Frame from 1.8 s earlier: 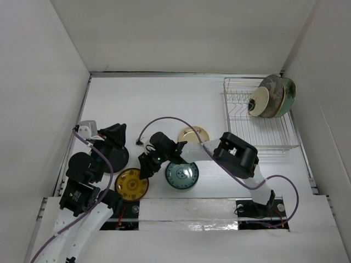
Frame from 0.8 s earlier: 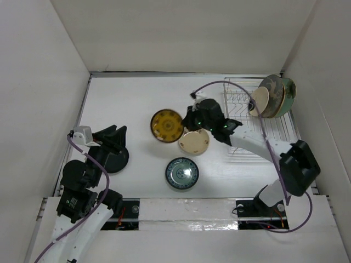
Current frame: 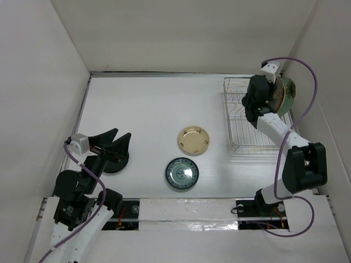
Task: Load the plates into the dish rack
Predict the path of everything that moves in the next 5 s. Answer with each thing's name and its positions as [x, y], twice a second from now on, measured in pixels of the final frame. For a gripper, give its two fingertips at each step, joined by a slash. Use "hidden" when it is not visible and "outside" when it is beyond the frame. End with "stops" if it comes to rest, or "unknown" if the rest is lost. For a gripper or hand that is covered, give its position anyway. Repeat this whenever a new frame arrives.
black plate: [114, 158] [114, 158] [114, 158] [114, 158] [114, 158] [114, 158] [113, 162] [131, 128] [215, 85] hidden hidden
left gripper: [117, 129]/[131, 134] [117, 129]/[131, 134] [118, 129]/[132, 133] [119, 128]/[131, 131] [120, 125]/[128, 125] [123, 123]/[130, 124] [123, 123]/[130, 123] [121, 124]/[128, 124] [119, 126]/[127, 128] [121, 128]/[128, 131] [122, 128]/[129, 131]
right gripper: [251, 92]/[253, 93] [246, 98]/[249, 99] [242, 102]/[245, 103] [225, 105]/[229, 107] [165, 128]/[169, 133] [133, 144]/[137, 150] [126, 152]/[128, 156] [146, 123]/[148, 126] [222, 94]/[224, 96] [246, 96]/[248, 97] [244, 100]/[247, 101]

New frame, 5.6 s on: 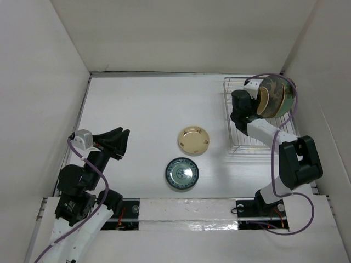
cream plate with small motifs: [194, 140] [194, 140] [194, 140] [193, 139] [188, 134] [213, 103] hidden [254, 91] [249, 96] hidden [241, 101]
right gripper: [240, 104]/[243, 105] [206, 115]/[210, 115] [194, 131]/[200, 128] [195, 132]/[200, 131] [195, 125]/[198, 125] [221, 106]/[224, 108] [244, 97]/[246, 98] [242, 101]/[244, 103] [235, 106]/[238, 107] [234, 105]/[239, 106] [199, 121]/[207, 125]

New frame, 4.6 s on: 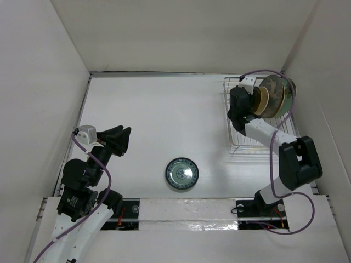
blue-green patterned plate: [182, 173] [182, 173] [182, 173] [182, 173] [176, 175] [203, 103] [245, 87] hidden hidden [237, 101] [237, 101]
right gripper: [235, 104]/[240, 105] [189, 126]/[199, 130] [181, 153]/[189, 153] [183, 163]/[191, 162] [182, 162]/[187, 162] [218, 102]/[220, 105] [241, 97]/[243, 99] [236, 102]/[239, 104] [229, 106]/[232, 107] [207, 107]/[215, 120] [193, 123]/[199, 128]

